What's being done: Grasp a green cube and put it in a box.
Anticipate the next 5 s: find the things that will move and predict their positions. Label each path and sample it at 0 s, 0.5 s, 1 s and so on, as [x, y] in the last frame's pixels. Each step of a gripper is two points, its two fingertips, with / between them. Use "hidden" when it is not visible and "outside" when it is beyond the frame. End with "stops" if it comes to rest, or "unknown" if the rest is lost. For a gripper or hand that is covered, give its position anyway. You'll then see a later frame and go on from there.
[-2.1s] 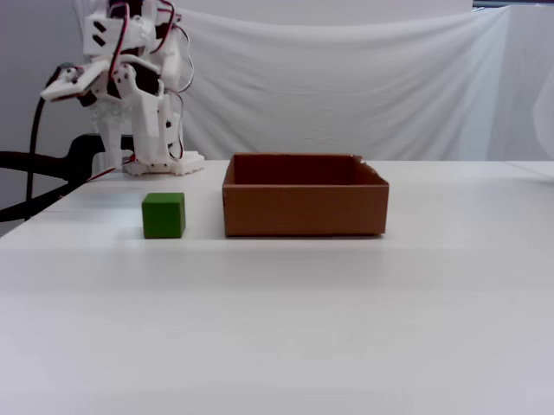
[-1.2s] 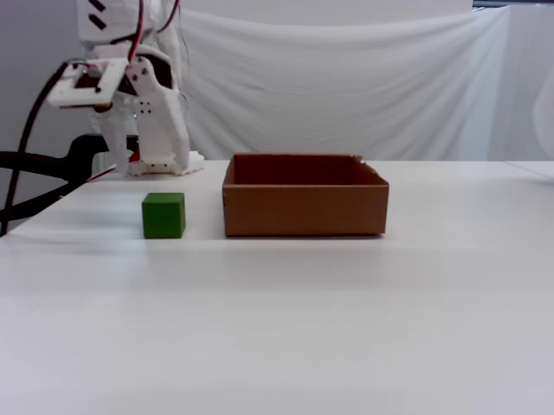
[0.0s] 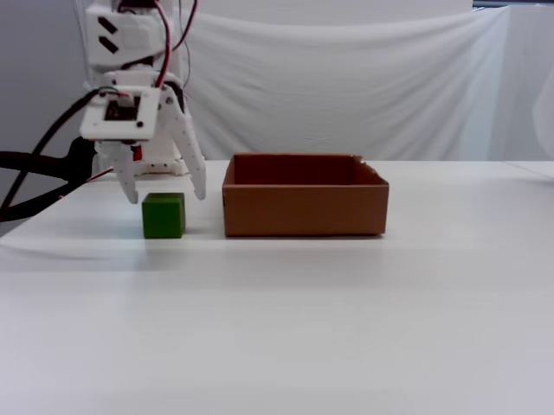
green cube: [164, 215] [164, 215] [162, 214] [158, 209] [180, 171] [220, 144] [269, 151] [301, 170] [308, 180] [302, 187] [301, 188]
white robot gripper: [134, 203]/[201, 199] [137, 212]/[194, 210] [138, 217]/[188, 217] [136, 215]/[183, 216] [159, 178]/[204, 177] [199, 151]/[244, 147] [248, 160]/[290, 153] [283, 178]/[320, 170] [290, 188]/[325, 180] [284, 193]/[321, 184] [207, 142]/[249, 134]

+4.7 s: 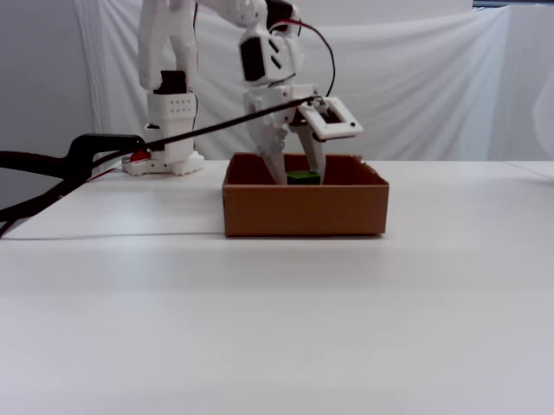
white robot gripper: [284, 192]/[321, 183] [155, 109]/[201, 100] [135, 158]/[168, 155] [129, 170]/[158, 167] [127, 173]/[154, 169] stops

